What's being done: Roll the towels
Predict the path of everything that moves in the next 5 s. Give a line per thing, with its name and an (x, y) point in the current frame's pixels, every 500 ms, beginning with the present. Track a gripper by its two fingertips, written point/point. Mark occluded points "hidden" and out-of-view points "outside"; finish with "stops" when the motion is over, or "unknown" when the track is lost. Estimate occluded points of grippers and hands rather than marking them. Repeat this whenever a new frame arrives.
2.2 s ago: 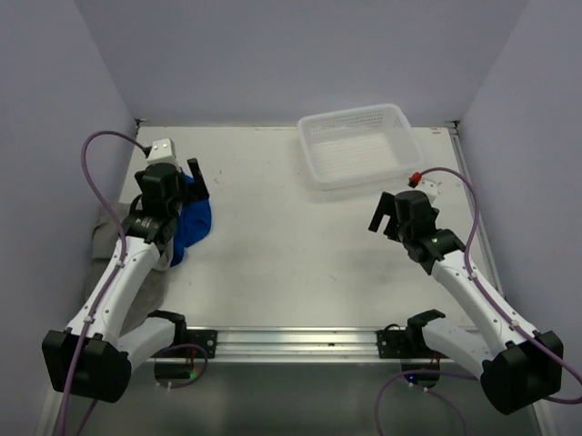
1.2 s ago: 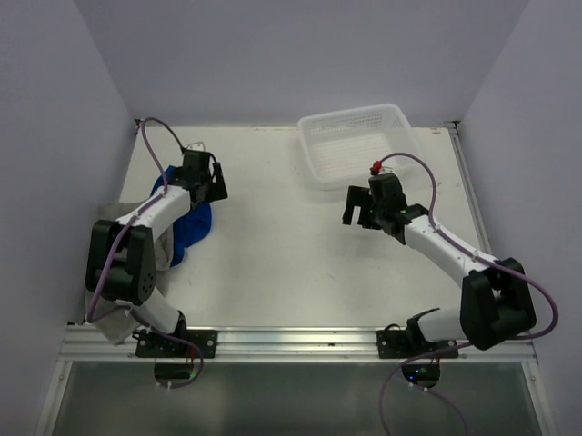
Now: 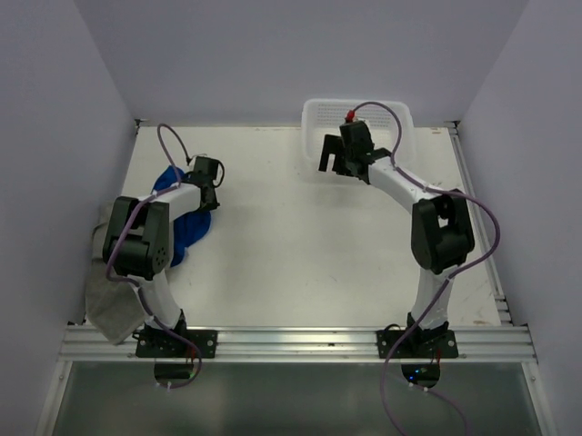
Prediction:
blue towel: (184, 214) (190, 203) (223, 144) (266, 210) (291, 236) (296, 238) stops
robot's left gripper: (202, 208)/(207, 207) (195, 157)/(195, 157) (206, 117)/(206, 117) (286, 203)/(286, 203) (341, 221)/(359, 233) (291, 213)/(319, 226) (238, 225)/(269, 226) (232, 225)/(263, 223) (230, 230)/(260, 229) stops
robot's right gripper: (323, 166)/(351, 170) (334, 165)/(364, 171) (348, 179)/(379, 184) (368, 203)/(400, 208) (388, 210)/(422, 219) (357, 244)/(381, 251) (316, 268)/(336, 265) (308, 272)/(323, 267) (316, 262)/(316, 262) (300, 270)/(313, 264) (316, 267)/(316, 267)

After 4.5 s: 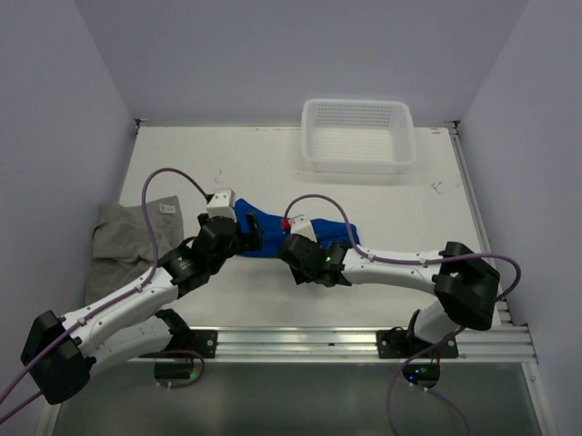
blue towel: (296, 238) (296, 238) (301, 238) (309, 239) (317, 240) (323, 243) (329, 247) (316, 226) (299, 223) (294, 225) (294, 225)
robot's left gripper: (230, 230)/(261, 229) (229, 230)/(260, 229) (230, 230)/(260, 229) (242, 244)/(269, 247) (245, 253)/(270, 257) (254, 247)/(274, 250) (258, 242)/(258, 242) (236, 171)/(236, 171) (209, 181)/(209, 181) (218, 220)/(218, 220) (217, 221)/(217, 221)
robot's right gripper: (300, 270)/(313, 264) (316, 267)/(316, 267) (347, 224)/(347, 224) (372, 195)/(372, 195) (399, 206)/(399, 206) (407, 223)/(407, 223) (404, 224)/(404, 224) (396, 191)/(396, 191) (393, 183)/(397, 184) (366, 230)/(386, 231) (375, 228)/(387, 234)

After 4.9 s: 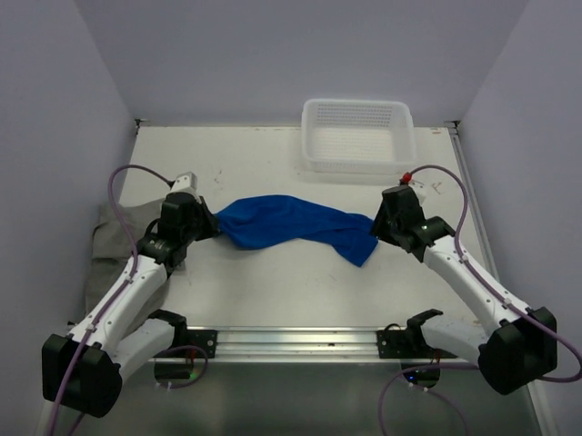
robot's left gripper: (217, 220)/(217, 220) (216, 221)/(216, 221) (217, 222)/(217, 222) (218, 223)/(218, 223) (220, 225)/(220, 225) (219, 225)/(219, 225) (219, 227)/(219, 227) (220, 229)/(220, 229) (222, 234)/(228, 233) (220, 236)/(238, 232) (218, 254)/(232, 249)
robot's right gripper: (373, 229)/(386, 234) (365, 239)/(376, 247) (371, 241)/(371, 241) (349, 258)/(354, 259) (365, 247)/(378, 250) (357, 241)/(372, 252) (353, 243)/(364, 253) (359, 248)/(359, 248) (375, 234)/(375, 234) (386, 226)/(387, 226) (394, 225)/(394, 225)

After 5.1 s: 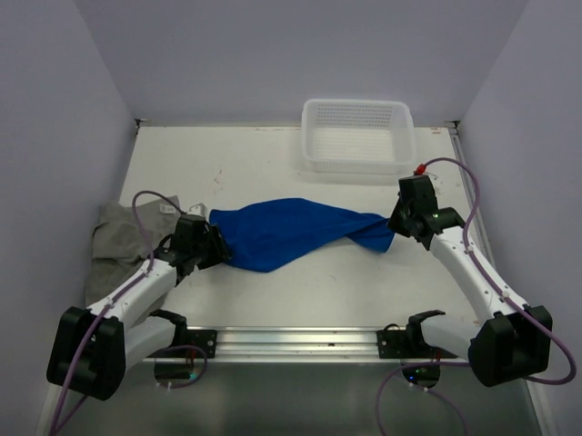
blue towel: (293, 232) (295, 232) (303, 227) (305, 227) (305, 226) (307, 226) (307, 226) (308, 224) stops
robot's left gripper: (218, 257)/(231, 253) (228, 249)/(228, 249) (225, 224)/(225, 224) (242, 210)/(242, 210) (252, 205)/(267, 202) (241, 216)/(249, 214) (242, 225)/(250, 223) (246, 220)/(246, 220) (241, 205)/(241, 205) (237, 210)/(240, 209) (230, 217)/(240, 215)
robot's right gripper: (394, 225)/(394, 225) (393, 225)/(394, 225) (393, 218)/(394, 218) (394, 217)/(394, 217) (395, 217)/(395, 217) (395, 215)/(395, 215) (395, 215)/(396, 215) (396, 215)/(396, 216) (399, 211)/(400, 211) stops

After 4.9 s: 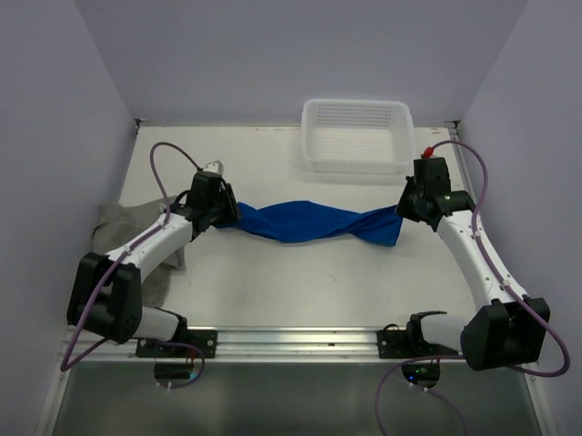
blue towel: (309, 222) (309, 222) (309, 222) (309, 221) (306, 208) (301, 191) (296, 186) (287, 196) (278, 224) (278, 233) (283, 224)
robot's left gripper: (232, 216)/(241, 214) (230, 222)/(240, 219) (233, 217)/(239, 215) (236, 211)/(236, 211) (221, 171)/(221, 171) (208, 143)/(208, 143) (186, 138)/(186, 138) (173, 149)/(173, 149) (141, 174)/(141, 174) (171, 176)/(171, 176) (193, 163)/(193, 163)
robot's right gripper: (401, 211)/(401, 211) (401, 211)/(401, 211) (400, 212)/(401, 212) (400, 213)/(401, 213) (405, 207)/(405, 207) (397, 189)/(398, 189) (400, 168)/(401, 168) (405, 179)/(406, 179) (406, 216)/(407, 216) (383, 207)/(383, 207) (379, 197)/(379, 198)

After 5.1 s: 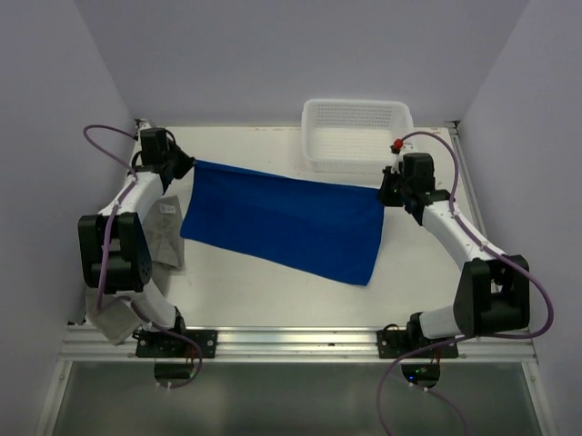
blue towel: (285, 222) (286, 228) (283, 233) (281, 238) stops
robot's left gripper: (194, 161)/(194, 161) (194, 170)/(194, 170) (185, 185)/(185, 185) (182, 195)/(182, 195) (182, 206)/(182, 206) (184, 215)/(184, 215) (183, 214)/(183, 214) (179, 214)/(179, 214) (180, 218)/(183, 215) (175, 221)/(186, 211) (187, 180)/(212, 174)
robot's right gripper: (379, 196)/(379, 196) (380, 207)/(381, 207) (368, 223)/(368, 223) (368, 231)/(369, 231) (364, 240)/(365, 240) (361, 248)/(364, 246) (361, 247)/(363, 246) (361, 249)/(364, 246) (356, 252)/(368, 243) (365, 246)/(382, 243) (369, 250)/(387, 257)

